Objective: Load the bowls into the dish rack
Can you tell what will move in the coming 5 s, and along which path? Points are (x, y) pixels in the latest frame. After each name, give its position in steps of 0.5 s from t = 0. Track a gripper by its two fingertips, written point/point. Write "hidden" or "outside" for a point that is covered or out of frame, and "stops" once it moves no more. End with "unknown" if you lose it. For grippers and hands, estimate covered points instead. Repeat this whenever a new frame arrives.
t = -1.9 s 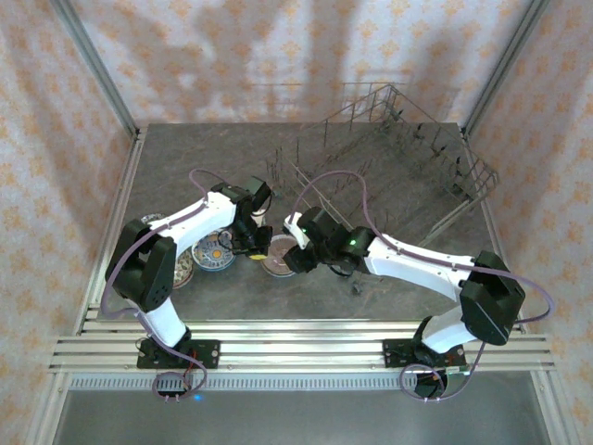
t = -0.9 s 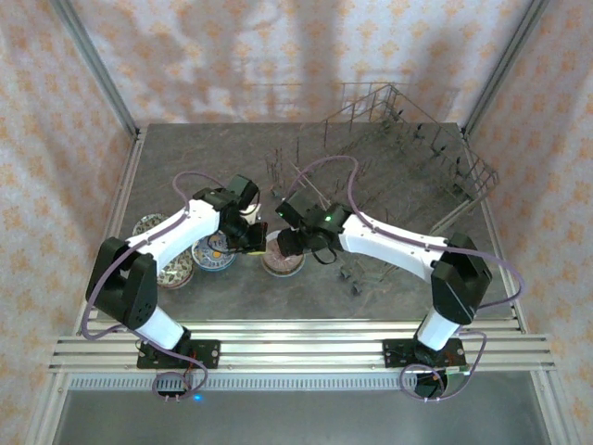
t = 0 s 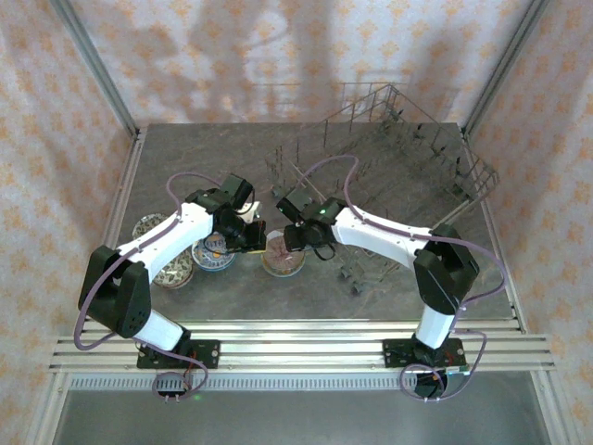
pink patterned bowl: (283, 252) (283, 251) (283, 249) (281, 250) (281, 252) (281, 253) (281, 251) (280, 246) (274, 231) (268, 219) (276, 191)
robot's left gripper: (264, 249)/(264, 249) (264, 248)/(265, 248) (262, 248)/(262, 248) (260, 249)/(260, 249) (261, 250)/(261, 250) (263, 249)/(263, 249) (262, 249)/(262, 249) (259, 247)/(265, 246) (247, 234)/(264, 229) (226, 223)/(247, 214) (209, 208)/(236, 193)
robot's right gripper: (294, 243)/(308, 240) (293, 239)/(303, 238) (295, 238)/(301, 237) (297, 237)/(298, 237) (298, 245)/(301, 244) (297, 247)/(302, 246) (300, 244)/(301, 244) (301, 240)/(301, 240) (297, 226)/(297, 226) (291, 216)/(291, 216) (288, 193)/(288, 193)

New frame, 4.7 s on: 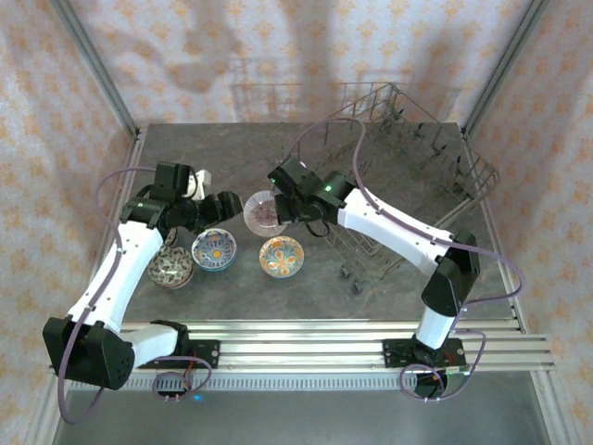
pink patterned bowl: (266, 214) (283, 175) (300, 136) (337, 120) (404, 140) (439, 148) (442, 146) hidden hidden hidden hidden
robot's left gripper: (219, 219)/(240, 209) (207, 207)/(234, 192) (208, 202)/(234, 187) (240, 200)/(266, 187) (290, 184)/(316, 172) (314, 179)/(330, 171) (318, 174)/(322, 171) (301, 165)/(304, 164) (298, 165)/(300, 163) (285, 161)/(298, 152) (277, 154)/(294, 144)
robot's right gripper: (290, 208)/(290, 208) (292, 183)/(292, 183) (292, 144)/(292, 144) (377, 117)/(377, 117) (459, 144)/(459, 144) (464, 144)/(464, 144) (469, 143)/(469, 143) (472, 147)/(472, 147) (472, 152)/(472, 152) (462, 145)/(462, 145) (458, 148)/(458, 148)

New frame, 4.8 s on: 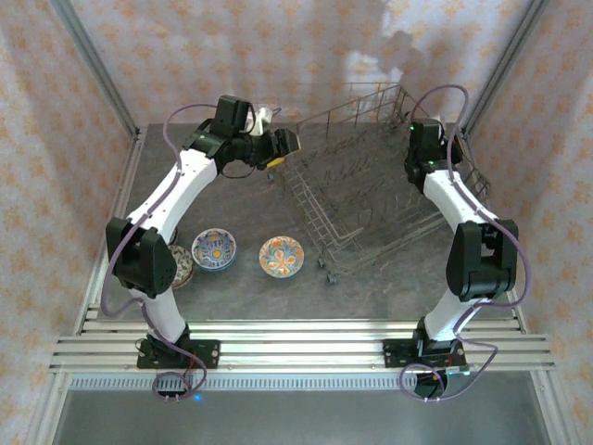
pink patterned bowl: hidden hidden hidden (440, 162) (438, 166) (433, 170) (432, 172) hidden hidden hidden hidden
robot's left gripper: (283, 157)/(299, 147) (267, 155)/(284, 144) (263, 161)/(280, 150) (261, 163)/(278, 151) (259, 168)/(277, 156) (257, 170)/(275, 158) (252, 173)/(271, 161) (238, 189)/(260, 179) (253, 233)/(275, 229) (255, 252)/(275, 250) (263, 256)/(270, 256)
robot's right gripper: (458, 149)/(458, 149) (458, 147)/(458, 147) (454, 148)/(454, 148) (446, 153)/(447, 153) (441, 160)/(449, 155) (436, 168)/(446, 161) (434, 166)/(454, 155) (415, 175)/(445, 162) (409, 168)/(444, 163) (406, 181)/(439, 180) (402, 187)/(431, 187)

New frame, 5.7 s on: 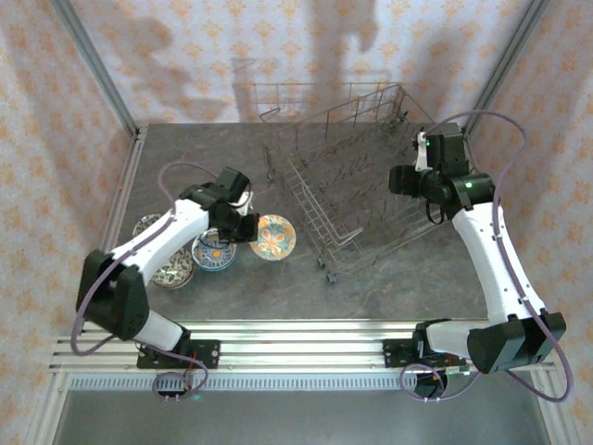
orange and teal floral bowl: (272, 237) (264, 160) (287, 156) (293, 159) (298, 161) (312, 159) (352, 140) hidden (427, 160) (427, 161) (425, 166)
robot's left gripper: (254, 239)/(254, 238) (239, 155)/(240, 155) (265, 156)/(266, 156) (269, 153)/(269, 153) (273, 157)/(273, 157) (269, 165)/(289, 162) (231, 164)/(255, 157) (218, 200)/(241, 191) (218, 204)/(241, 195) (218, 212)/(241, 203) (218, 213)/(240, 204)
robot's right gripper: (396, 179)/(420, 180) (337, 156)/(355, 154) (314, 159)/(326, 156) (313, 155)/(322, 154) (315, 155)/(316, 155) (326, 163)/(326, 163) (394, 142)/(394, 142) (429, 150)/(429, 150) (435, 153)/(435, 153) (435, 150)/(435, 150) (432, 157)/(432, 157)

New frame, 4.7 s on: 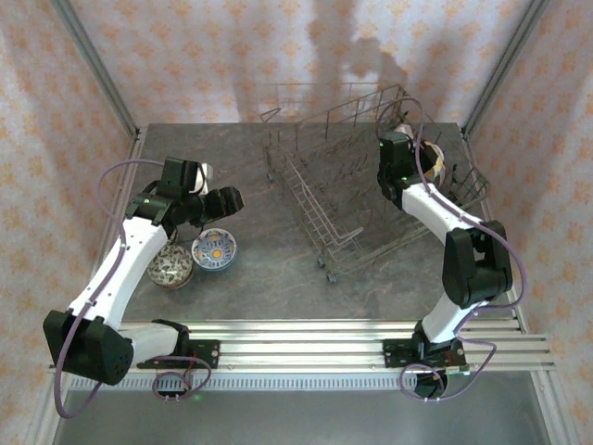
orange and teal floral bowl: (426, 162) (424, 169) (420, 174) (419, 177) (419, 178) hidden (419, 178) stops
robot's left gripper: (217, 212)/(239, 203) (219, 214)/(240, 205) (218, 215)/(240, 206) (211, 220)/(234, 211) (184, 238)/(210, 228) (183, 256)/(208, 247) (187, 239)/(212, 232) (191, 241)/(215, 236) (197, 249)/(220, 244) (200, 252)/(223, 248) (190, 237)/(214, 235)
robot's right gripper: (434, 152)/(434, 152) (431, 159)/(431, 159) (424, 167)/(426, 165) (417, 172)/(424, 165) (411, 171)/(440, 156) (386, 173)/(424, 167) (376, 189)/(410, 187) (370, 191)/(403, 191) stops

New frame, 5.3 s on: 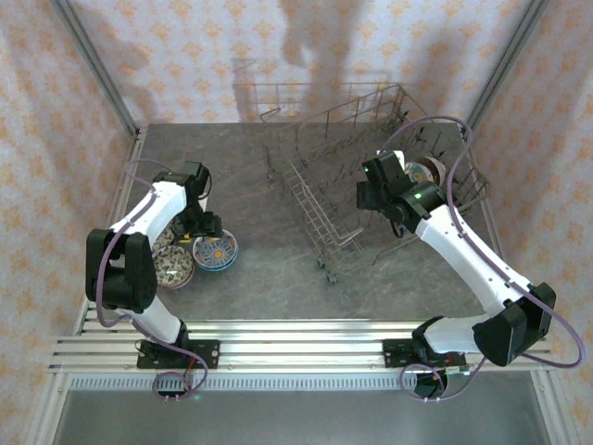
blue patterned bowl with yellow centre: (215, 248) (216, 248) (222, 249) (228, 249) (234, 249) (237, 249) stops
teal-rimmed bowl: (216, 252) (217, 252) (223, 253) (229, 253) (234, 253) (238, 253) stops
robot's left gripper: (190, 240)/(213, 238) (194, 249)/(214, 247) (201, 251)/(216, 249) (207, 253)/(215, 252) (211, 253)/(215, 252) (216, 255)/(217, 254) stops

